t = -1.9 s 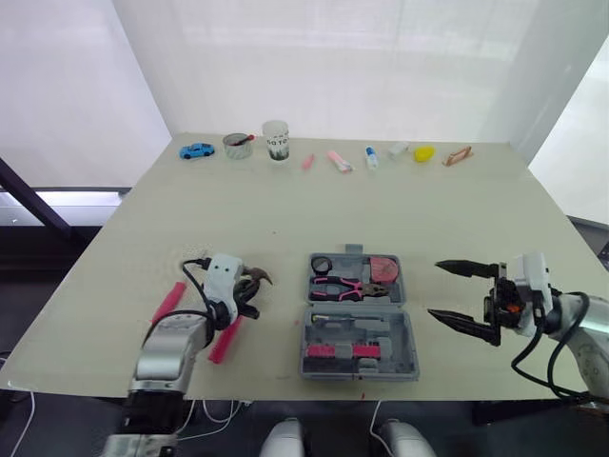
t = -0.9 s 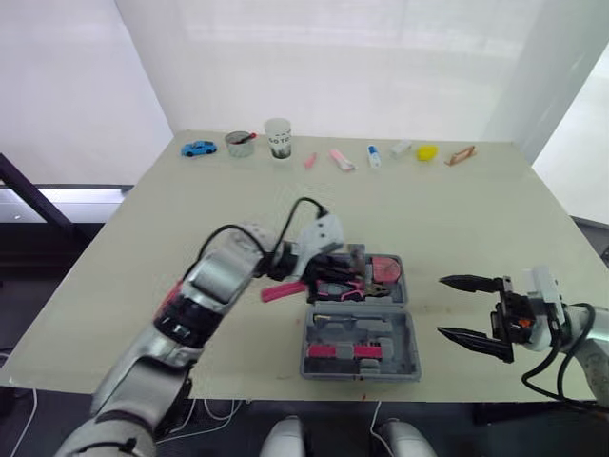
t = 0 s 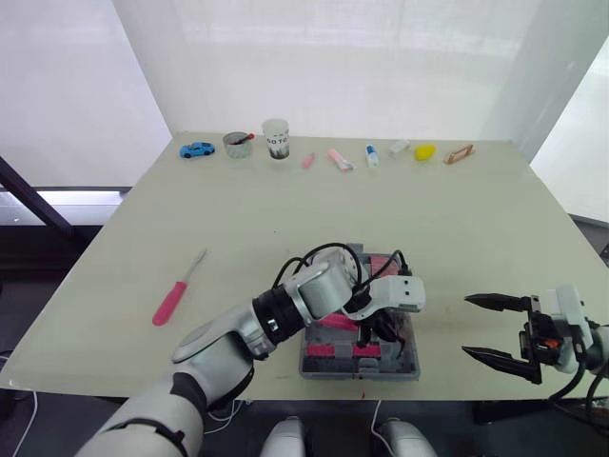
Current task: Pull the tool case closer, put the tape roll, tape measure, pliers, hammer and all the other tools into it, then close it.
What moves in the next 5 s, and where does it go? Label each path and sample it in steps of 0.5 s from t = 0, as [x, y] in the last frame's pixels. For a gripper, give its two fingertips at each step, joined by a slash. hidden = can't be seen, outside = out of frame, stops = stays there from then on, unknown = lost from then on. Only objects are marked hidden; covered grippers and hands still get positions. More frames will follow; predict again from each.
left gripper: [396, 331]/[396, 340] [398, 333]/[397, 344] [398, 332]/[396, 344] [385, 323]/[385, 333] [373, 313]/[373, 321] [363, 307]/[363, 314] [363, 316]/[363, 323] [343, 317]/[345, 324] [238, 284]/[258, 296] [129, 314]/[168, 319] [114, 317]/[155, 320]
right gripper: [464, 298]/[462, 348] [464, 296]/[461, 346] [464, 295]/[460, 344] [463, 294]/[459, 344] [462, 293]/[458, 343] [462, 292]/[457, 341] [462, 289]/[456, 336] [469, 286]/[459, 328] [504, 285]/[479, 312] [538, 306]/[505, 324] [541, 302]/[509, 321]

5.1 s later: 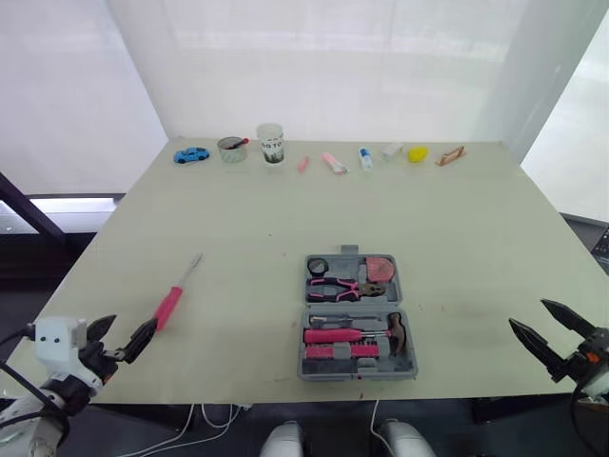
pink-handled screwdriver: [176, 292] [176, 292] [176, 292] [176, 292] [178, 294] [198, 288] [247, 272] [300, 297] [353, 333] [361, 358] [362, 363]
left gripper: [116, 315]/[157, 318] [134, 307]/[169, 308] [153, 298]/[182, 298] [171, 289]/[194, 288] [175, 288]/[192, 289] [198, 280]/[210, 285] [250, 263]/[259, 274] [300, 288]/[306, 302] [350, 325]/[352, 341] [363, 352]/[365, 366] [365, 356]/[367, 371]
right gripper: [540, 300]/[509, 319] [505, 291]/[483, 322] [469, 282]/[457, 325] [433, 273]/[431, 328] [435, 272]/[432, 325] [437, 273]/[433, 324] [440, 276]/[436, 328] [449, 282]/[446, 332] [460, 289]/[456, 337] [465, 298]/[463, 346] [467, 304]/[465, 351]

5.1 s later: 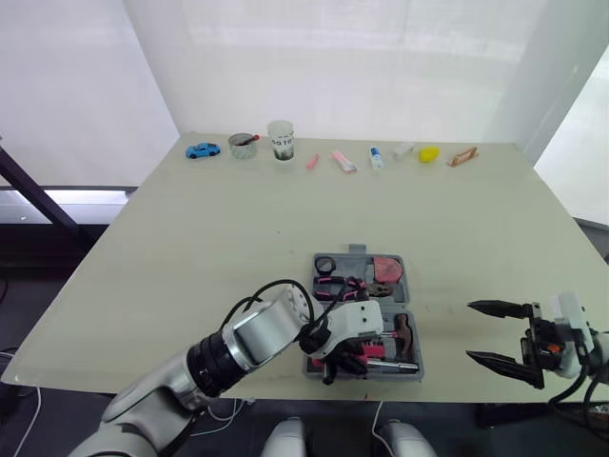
left gripper: [365, 356]/[367, 371] [364, 338]/[373, 383] [365, 332]/[366, 345] [365, 359]/[365, 365] [369, 363]/[370, 368] [319, 297]/[321, 303] [212, 294]/[237, 304] [189, 297]/[221, 310] [243, 299]/[253, 305] [281, 304]/[284, 308] [296, 308]/[298, 312]
right gripper: [467, 305]/[465, 352] [468, 307]/[466, 354] [467, 303]/[465, 351] [468, 303]/[464, 350] [467, 303]/[464, 350] [480, 297]/[464, 332] [512, 301]/[485, 326] [513, 305]/[483, 328] [459, 301]/[452, 309] [418, 306]/[417, 309] [403, 305]/[404, 308]

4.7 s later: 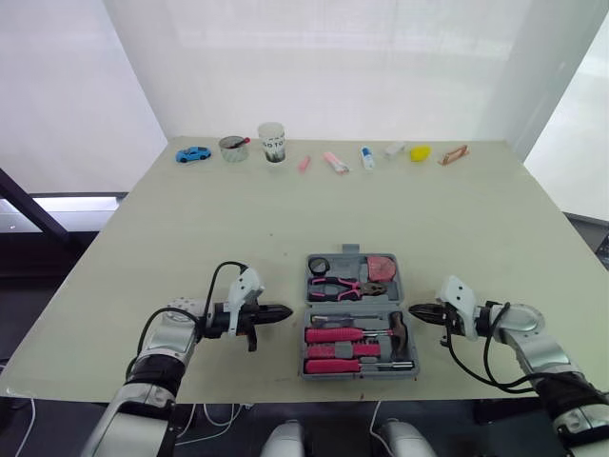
pink-handled hammer: [361, 334] [361, 334] [361, 334] [360, 341] [360, 347] stops
pink-handled screwdriver: [359, 365] [359, 365] [359, 365] [358, 373] [357, 381] stops
grey tool case: [359, 317] [359, 317] [359, 317] [359, 323] [359, 329] stops
pink and black pliers: [348, 288] [348, 288] [348, 288] [348, 294] [348, 299] stops
left gripper: [291, 308]/[293, 312] [300, 308]/[301, 311] [306, 306]/[306, 309] [308, 310]/[308, 314] [310, 315]/[310, 319] [311, 318]/[311, 321] [304, 317]/[304, 321] [320, 331]/[321, 337] [340, 352]/[342, 358] [346, 357]/[347, 363] [324, 351]/[325, 356]
right gripper: [409, 308]/[408, 310] [400, 304]/[402, 307] [399, 304]/[401, 307] [399, 309]/[401, 312] [399, 315]/[401, 318] [400, 317]/[402, 320] [413, 312]/[411, 323] [419, 288]/[410, 304] [402, 275]/[393, 286] [380, 270]/[377, 277] [381, 274]/[382, 285]

